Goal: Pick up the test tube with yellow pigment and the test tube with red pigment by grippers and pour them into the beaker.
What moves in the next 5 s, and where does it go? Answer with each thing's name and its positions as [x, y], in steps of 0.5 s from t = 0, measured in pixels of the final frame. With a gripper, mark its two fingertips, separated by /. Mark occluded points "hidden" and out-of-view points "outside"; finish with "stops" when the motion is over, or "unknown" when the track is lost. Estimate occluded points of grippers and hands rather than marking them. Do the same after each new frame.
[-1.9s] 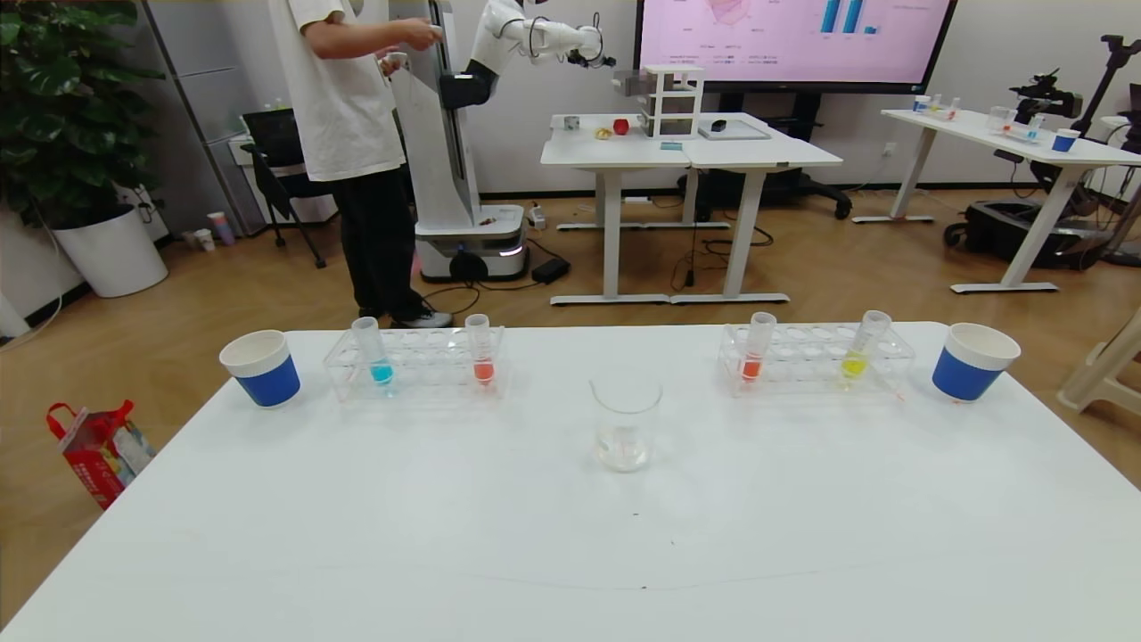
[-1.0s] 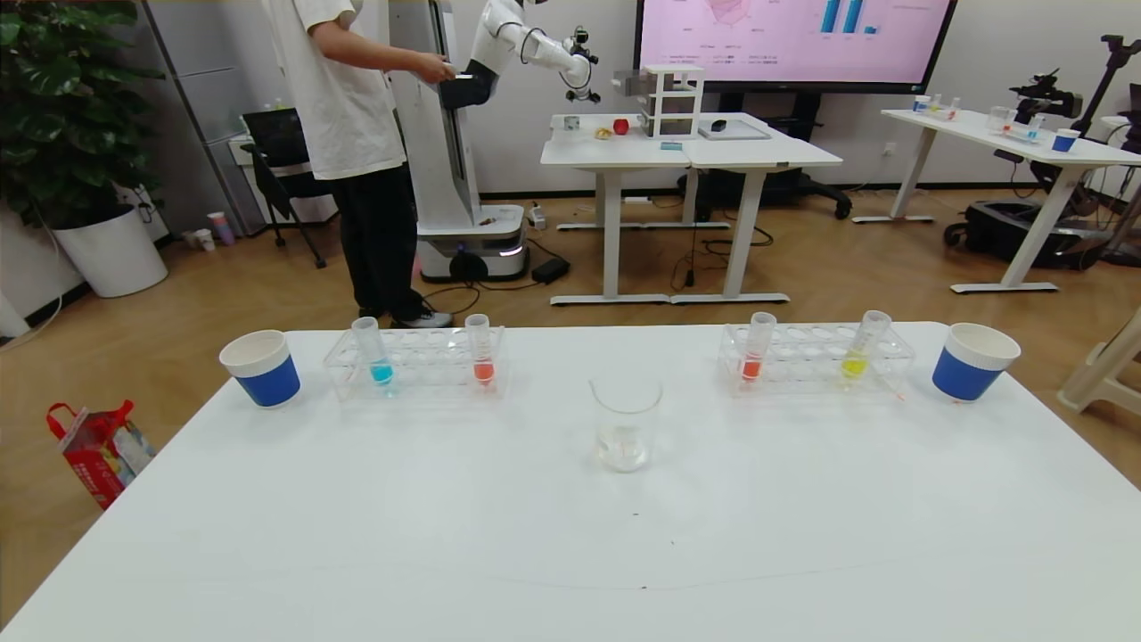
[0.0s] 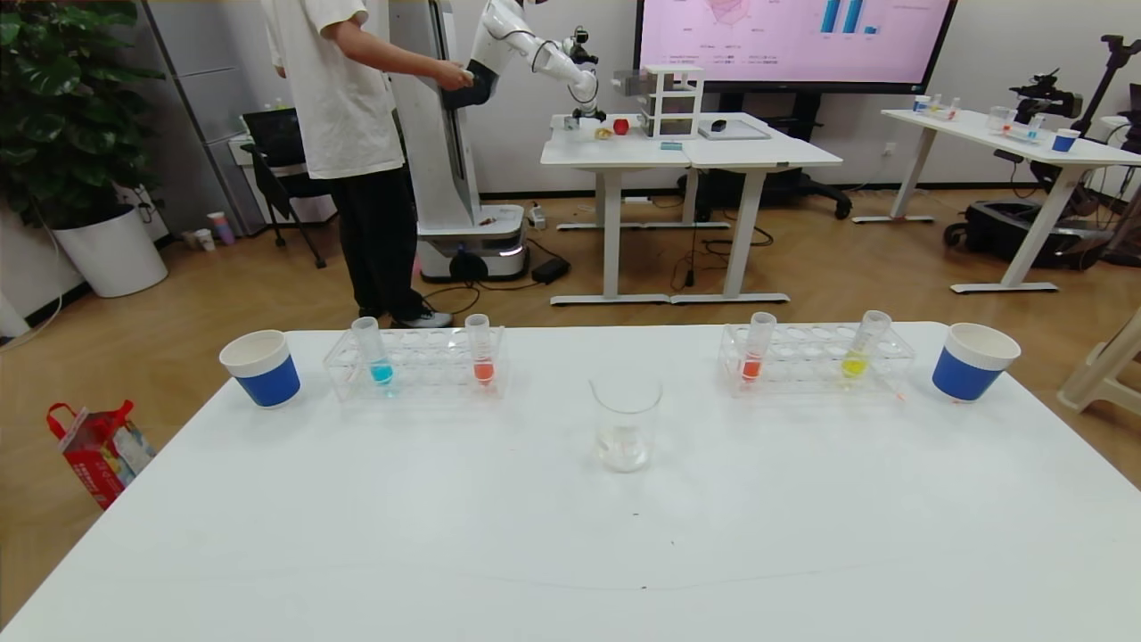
test tube with yellow pigment: [863, 350] [863, 350] [863, 350] [863, 350] [863, 350] [863, 350] [863, 350] [863, 350] [864, 348] [877, 320] [882, 297]
robot's right gripper: outside outside outside [990, 337]/[1097, 334] [894, 343]/[980, 343] [865, 345]/[940, 345] [846, 317]/[915, 318] [838, 313]/[901, 312] [860, 313]/[877, 313] [869, 286]/[888, 286] [880, 258]/[899, 258]

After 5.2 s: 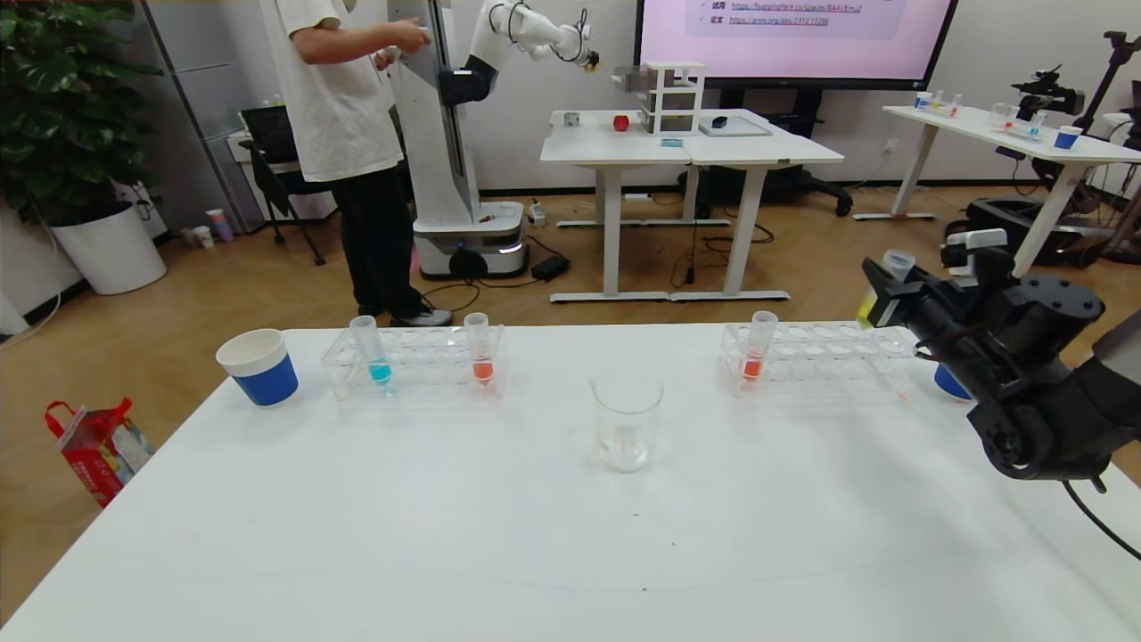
test tube with yellow pigment: [882, 291] [807, 275] [720, 287] [704, 307] [685, 333] [680, 339] [674, 337] [668, 334] [661, 332] [656, 334] [651, 339]
robot's right gripper: [871, 254]/[889, 253] [784, 238]/[801, 230] [691, 260]/[707, 244] [659, 292]/[673, 271] [641, 329]/[651, 306] [642, 336]/[649, 315] [647, 326]/[652, 306] [644, 327]/[647, 308] [628, 333]/[629, 315] [622, 341]/[623, 324] [620, 346]/[621, 330]

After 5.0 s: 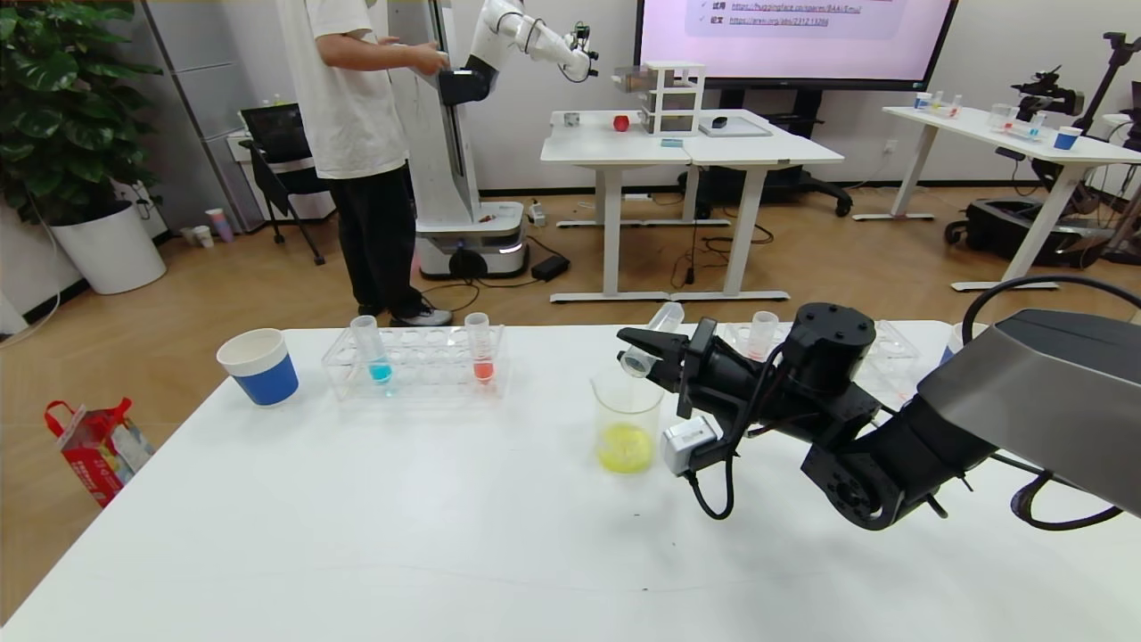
test tube with yellow pigment: [651, 339] [664, 320] [700, 279] [759, 257] [807, 310] [874, 309] [945, 300] [999, 297] [984, 317] [973, 350] [973, 350]
robot's right gripper: [620, 346]/[621, 330] [628, 329]/[631, 311] [660, 263]/[673, 240] [732, 221]/[755, 208] [788, 273]/[810, 268] [912, 279]/[935, 276] [1009, 260]/[1032, 260] [986, 259]/[1007, 259] [973, 277]/[997, 277] [944, 276]/[1020, 278] [876, 229]/[954, 225]

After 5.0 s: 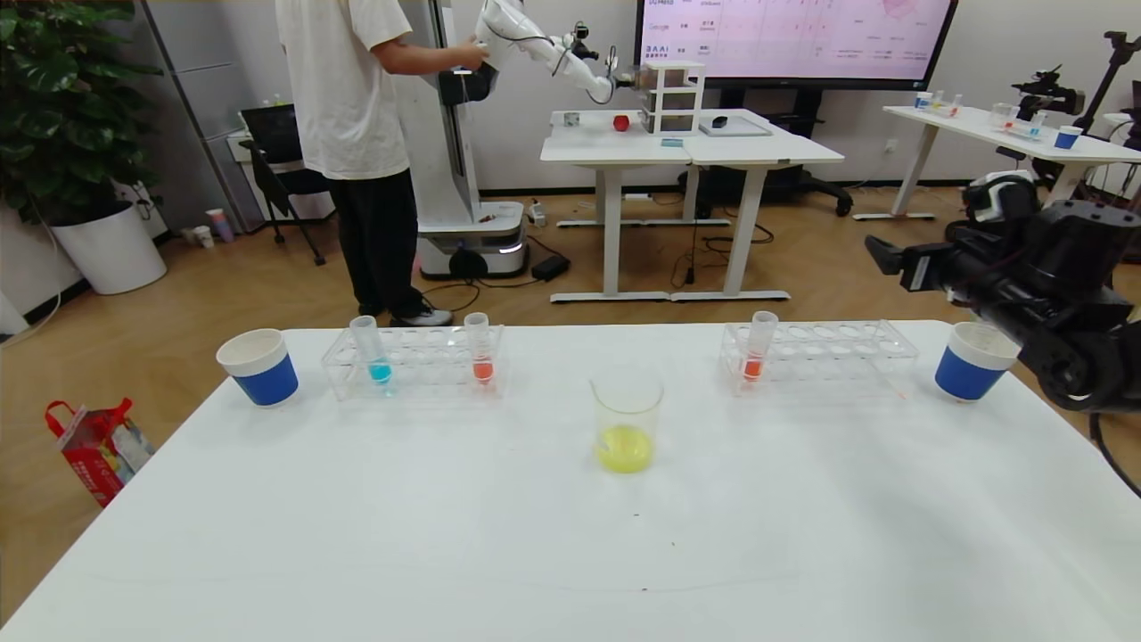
robot's left gripper: outside outside outside outside outside outside outside outside outside/[112, 473] [212, 338]/[327, 334] [367, 361]/[463, 360]
robot's right gripper: [876, 229]/[954, 225] [898, 165]/[992, 159] outside outside outside outside stops

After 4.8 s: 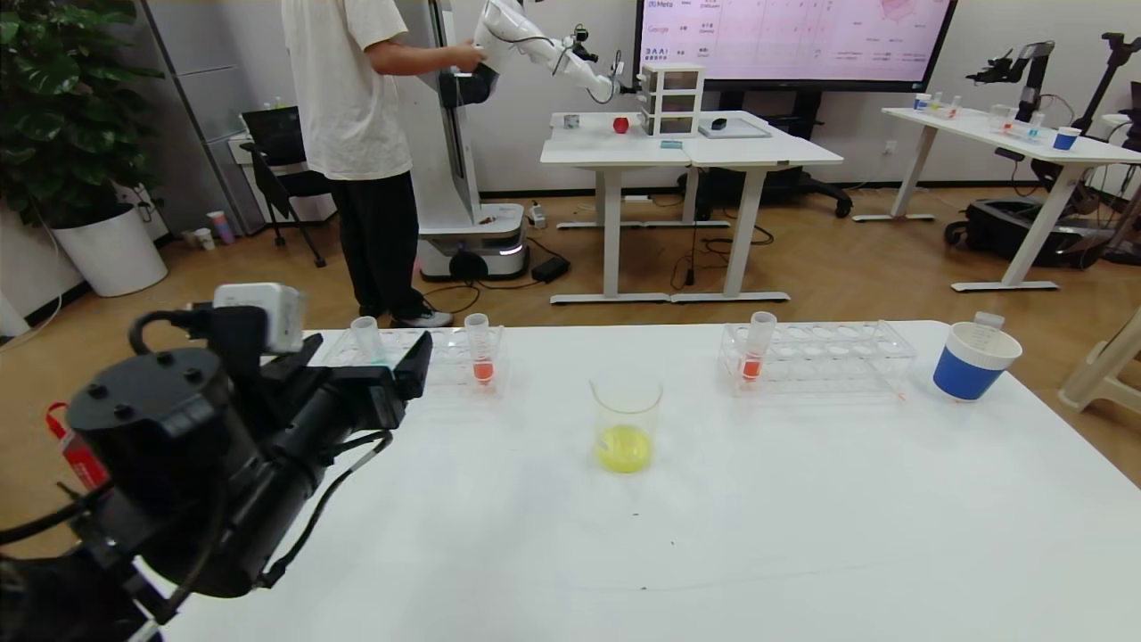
test tube with red pigment: [481, 353] [481, 353] [481, 353] [481, 353] [481, 353] [481, 353] [480, 341] [490, 313] [521, 298] [566, 300] [592, 305]
robot's left gripper: [323, 346]/[426, 343] [403, 375]/[491, 376] [442, 335]/[521, 335] [446, 323]/[517, 323] [448, 321]/[519, 321] [476, 322]/[494, 322] [476, 314]/[496, 315] [471, 268]/[492, 269] [517, 253]/[537, 257] [597, 264]/[614, 281] [625, 282]/[635, 306]

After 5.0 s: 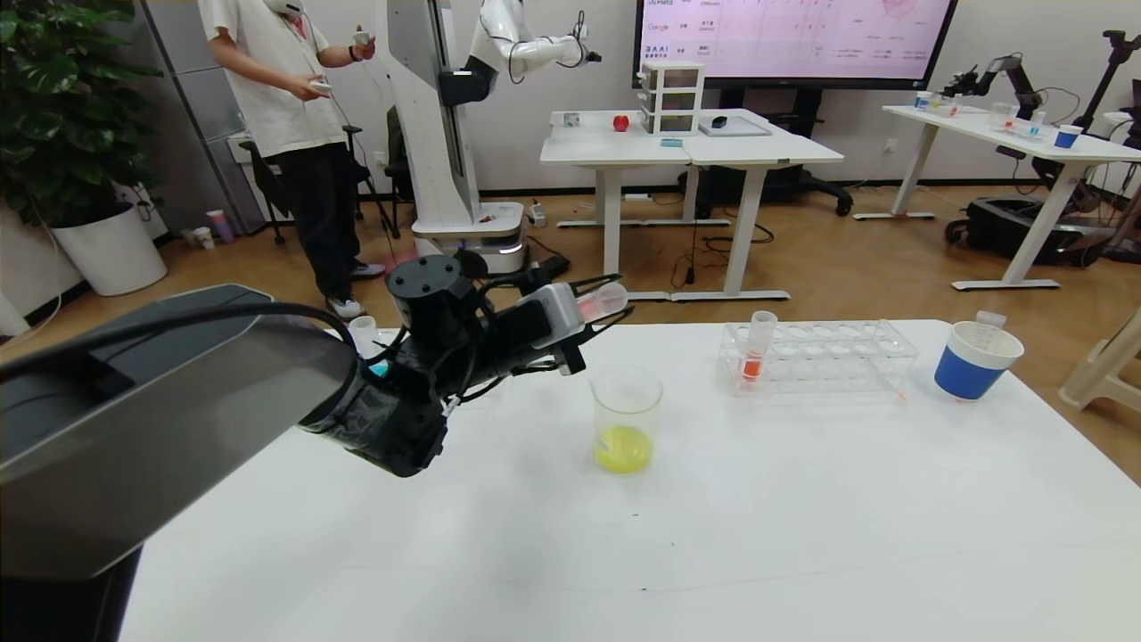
test tube with red pigment: [592, 305] [605, 302] [620, 316] [620, 318] [618, 320] [617, 320] [616, 320] [612, 312] [569, 261] [528, 242] [487, 277]
robot's left gripper: [625, 282]/[635, 306] [640, 290]/[644, 315] [655, 312]/[656, 336] [656, 319]/[656, 341] [652, 322]/[651, 343] [651, 327]/[650, 346] [652, 333]/[649, 350] [650, 330]/[648, 348] [602, 226]/[614, 248] [528, 194]/[552, 201] [491, 253]/[516, 253]

